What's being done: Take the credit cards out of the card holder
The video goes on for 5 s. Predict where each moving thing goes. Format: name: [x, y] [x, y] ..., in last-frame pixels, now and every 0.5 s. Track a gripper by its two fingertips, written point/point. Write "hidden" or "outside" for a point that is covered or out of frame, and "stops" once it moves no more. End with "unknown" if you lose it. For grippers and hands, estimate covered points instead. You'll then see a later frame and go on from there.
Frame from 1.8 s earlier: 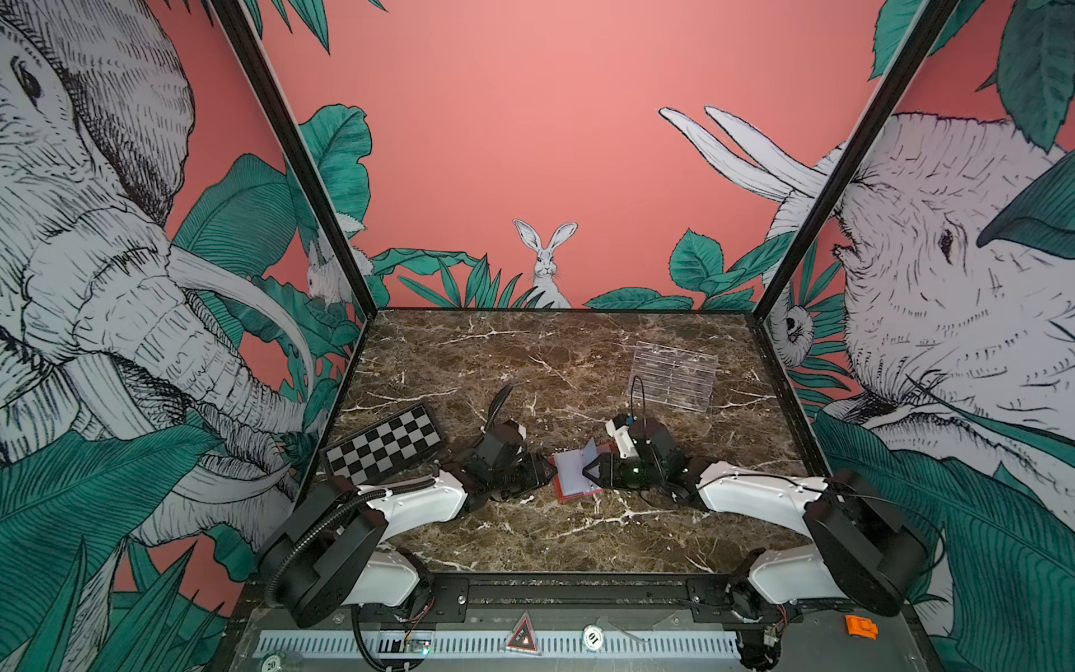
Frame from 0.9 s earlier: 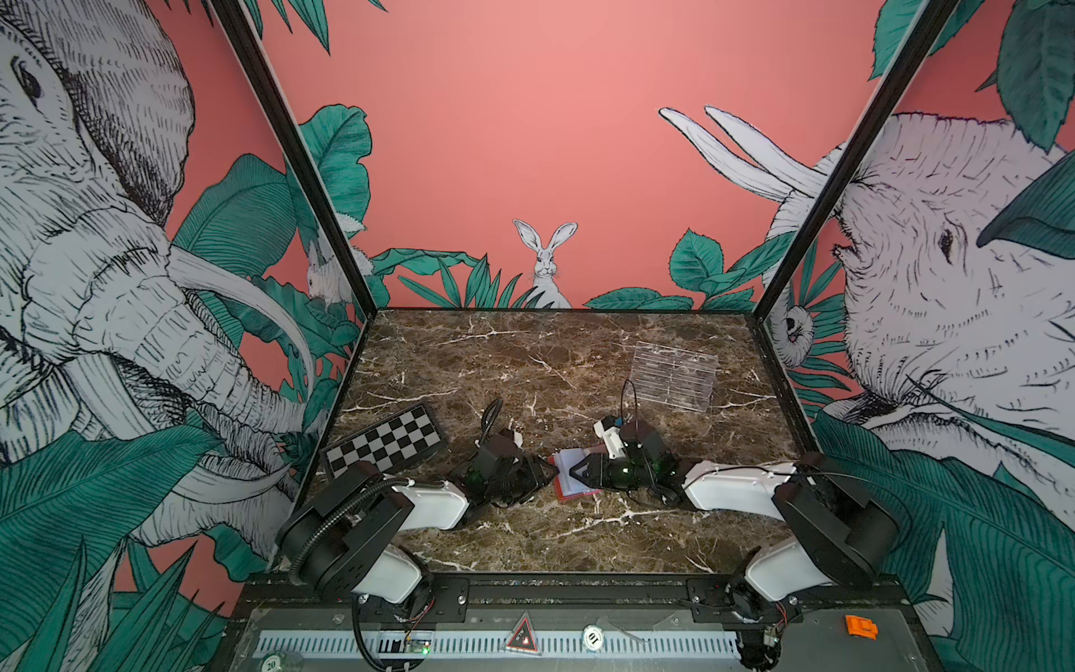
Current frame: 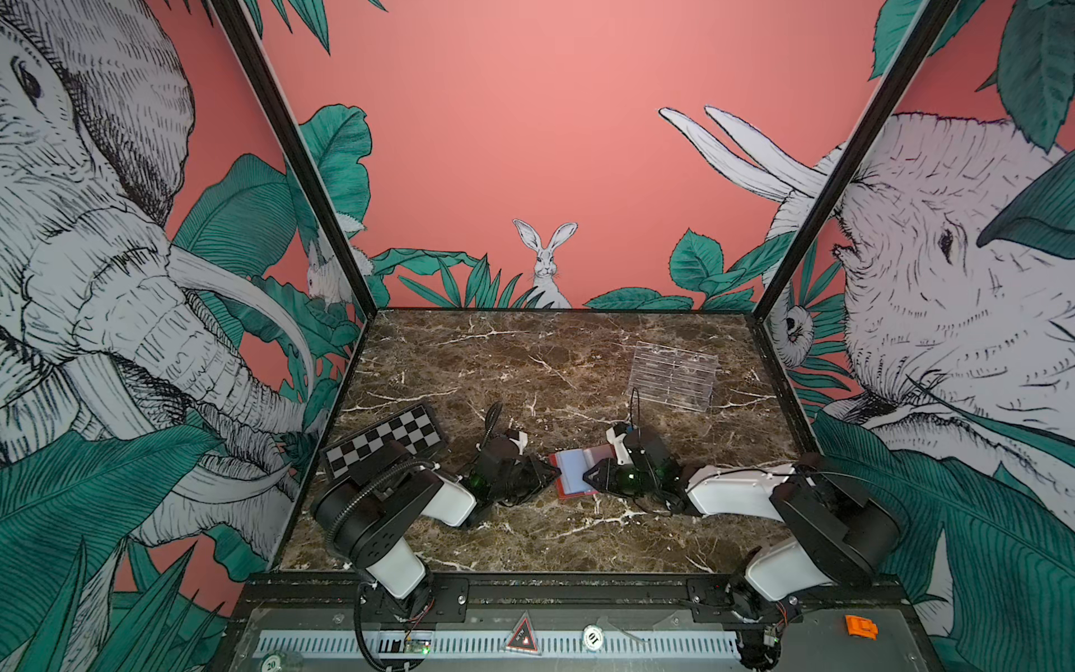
robot's right gripper: [584, 477]/[593, 480] [590, 469]/[610, 475] [582, 466]/[615, 467] [573, 479]/[607, 476] [576, 480]/[611, 477] [607, 471]/[644, 474] [578, 471]/[612, 468] [571, 477]/[604, 473] [576, 476]/[608, 473] [616, 469]/[649, 473] [575, 463]/[608, 458]

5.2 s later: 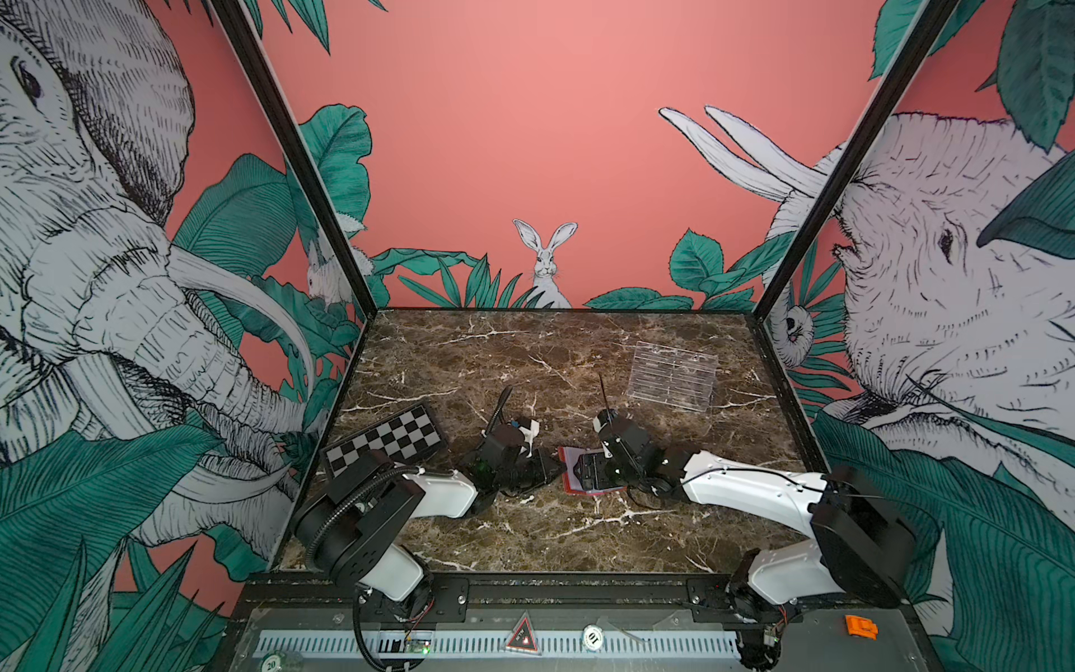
robot's right gripper: [574, 471]/[607, 466] [571, 475]/[602, 471] [576, 478]/[603, 475] [600, 476]/[628, 476] [588, 470]/[619, 466] [574, 478]/[604, 472] [572, 481]/[602, 475] [570, 478]/[600, 472] [574, 480]/[604, 474] [582, 478]/[611, 473] [573, 475]/[602, 470]

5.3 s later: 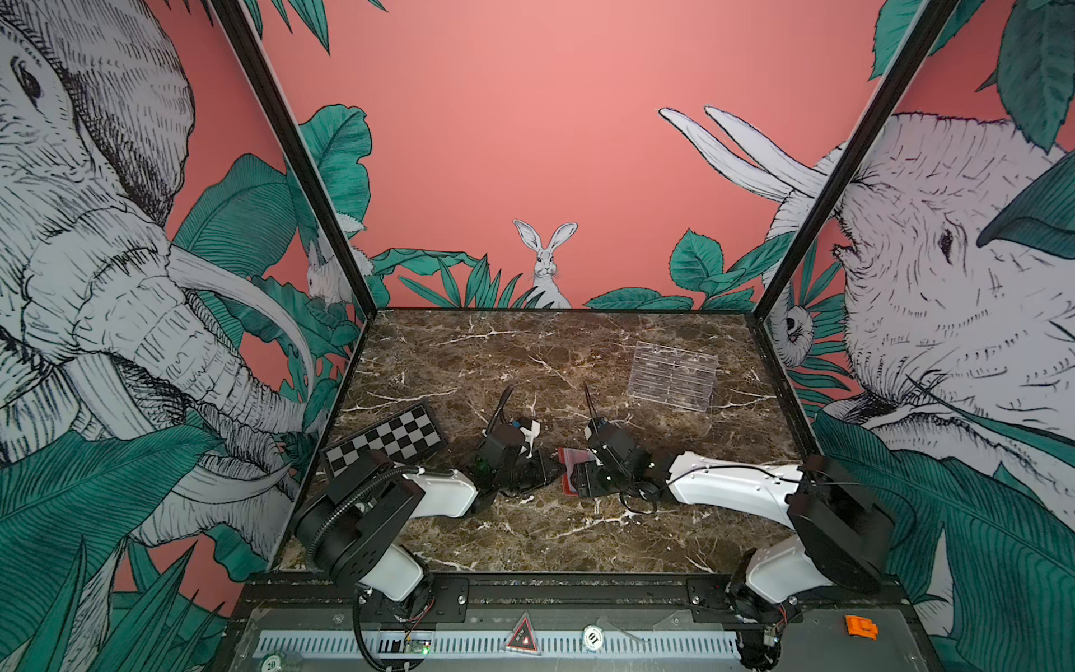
robot's left gripper: [565, 470]/[566, 469] [565, 470]/[566, 469] [565, 470]/[566, 469] [565, 470]/[566, 469] [565, 470]/[566, 469] [564, 471]/[565, 471] [547, 473]/[566, 470] [557, 447]/[582, 443] [587, 462]/[597, 457] [586, 465]/[593, 461] [582, 471]/[587, 467]
robot's right gripper: [572, 480]/[600, 475] [571, 480]/[601, 475] [571, 481]/[601, 475] [576, 478]/[605, 473] [580, 476]/[609, 472] [594, 474]/[623, 472] [611, 475]/[642, 474] [621, 464]/[646, 468] [620, 466]/[624, 468] stops

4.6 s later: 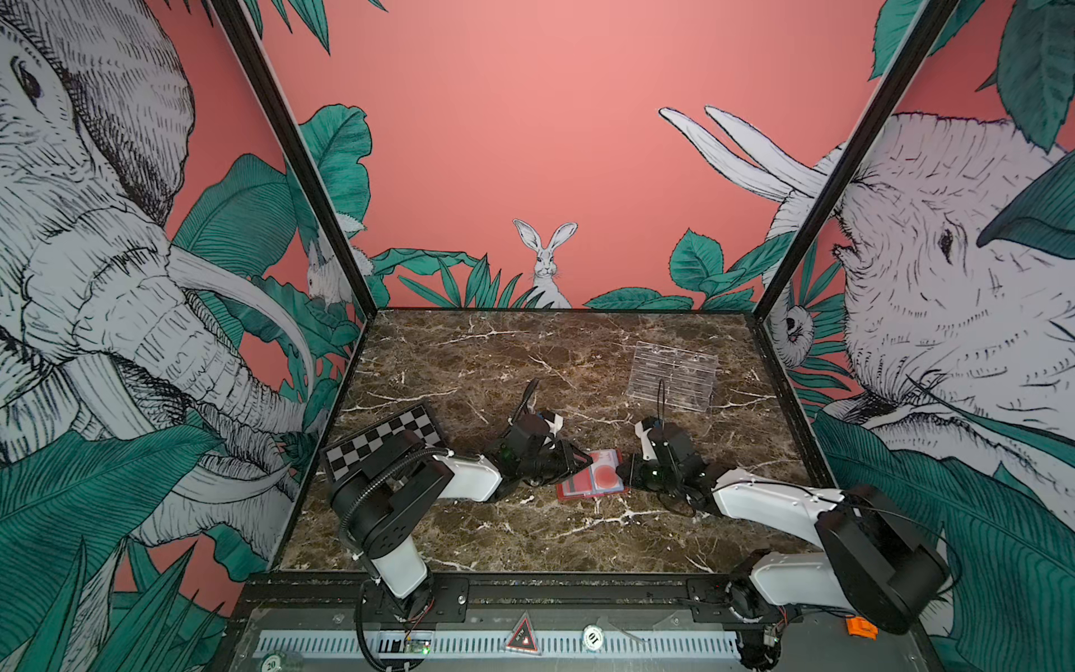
white and red credit card: [605, 470] [603, 470] [597, 469] [594, 469] [593, 469] [591, 469] [590, 469] [590, 469] [583, 469] [573, 465] [574, 456]
robot's left gripper: [585, 465]/[592, 461] [582, 470]/[587, 467] [583, 470]/[587, 467] [584, 470]/[586, 469] [584, 468]/[584, 468] [581, 470]/[581, 470] [580, 471]/[583, 469] [582, 470]/[582, 470] [574, 468]/[574, 468] [568, 467]/[568, 467] [569, 457]/[569, 457]

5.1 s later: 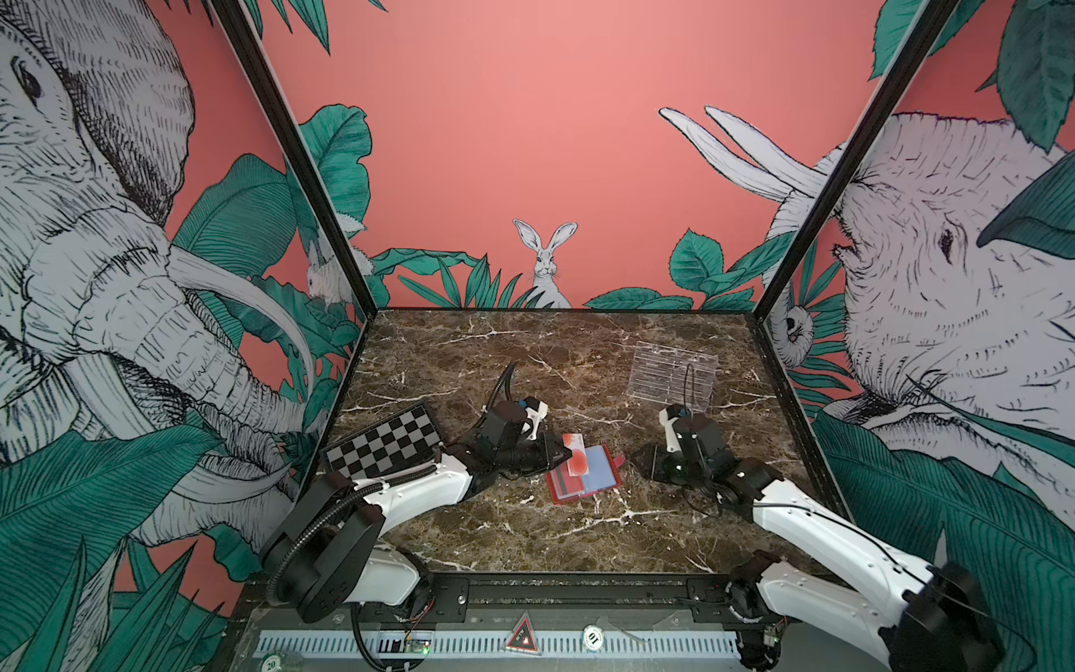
white and red credit card: [574, 454] [586, 437] [592, 433] [596, 433] [596, 435] [595, 435] [593, 433] [575, 414] [566, 412] stops
clear plastic tray: [672, 376] [672, 376] [672, 376] [672, 376] [672, 376] [673, 377] [675, 380] [641, 388] [595, 404] stops
robot's left gripper: [571, 454]/[571, 454] [582, 437]/[583, 437] [588, 433]/[588, 433] [591, 433]/[591, 433] [591, 436]/[591, 436] [591, 436]/[591, 436] [588, 433]/[588, 433] [568, 413]/[568, 413] [559, 413]/[559, 413] stops
robot's right gripper: [633, 457]/[651, 460] [662, 445]/[693, 452] [687, 415]/[715, 425] [704, 369]/[725, 375] [704, 358]/[721, 362] [707, 358]/[715, 361] [709, 362]/[714, 363] [674, 368]/[679, 369] [628, 383]/[634, 384] [624, 384]/[630, 384] [618, 382]/[633, 385]

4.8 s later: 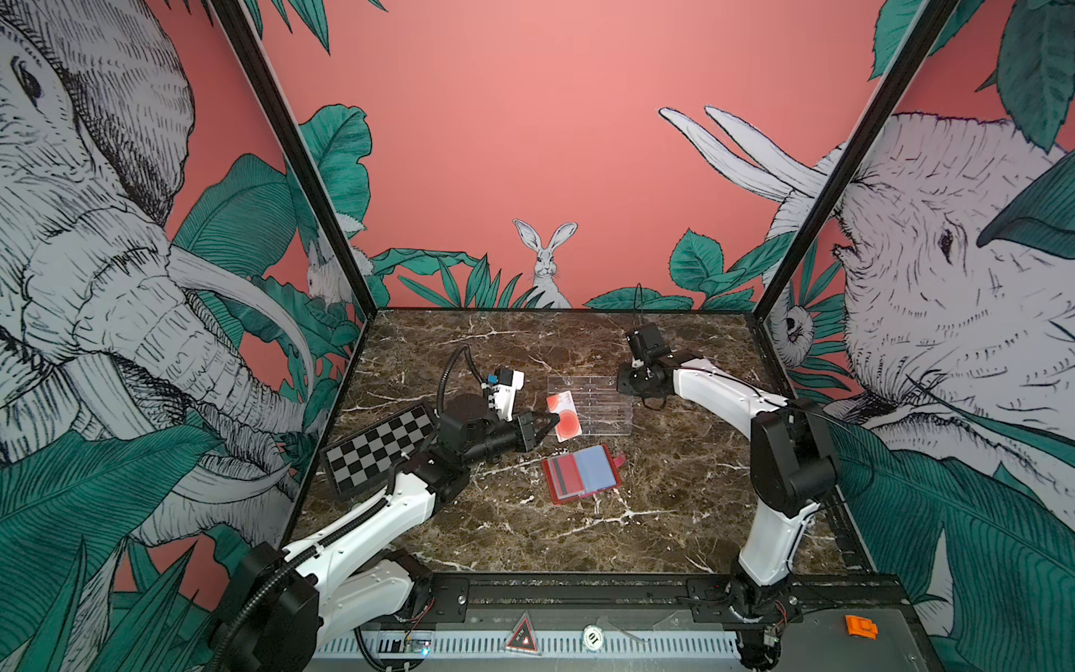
white and red credit card: [564, 415] [566, 415] [592, 386] [617, 362] [625, 363] [625, 365] [627, 371] [630, 378] [632, 386] [636, 399] [639, 412]
robot's left gripper: [557, 417]/[558, 417] [560, 417]/[560, 417] [585, 385]/[585, 385] [616, 364]/[616, 364] [618, 365]/[618, 365] [618, 367]/[618, 366] [618, 373]/[618, 372] [606, 385]/[611, 368] [556, 367]/[578, 361] [516, 366]/[551, 378] [492, 378]/[529, 405]
robot's right gripper: [623, 384]/[630, 385] [611, 366]/[642, 373] [643, 336]/[668, 349] [639, 339]/[649, 352] [632, 347]/[638, 357] [628, 353]/[631, 358] [627, 360]/[628, 361] [628, 365]/[629, 366] [635, 372]/[635, 372] [635, 383]/[636, 383] [636, 402]/[637, 402]

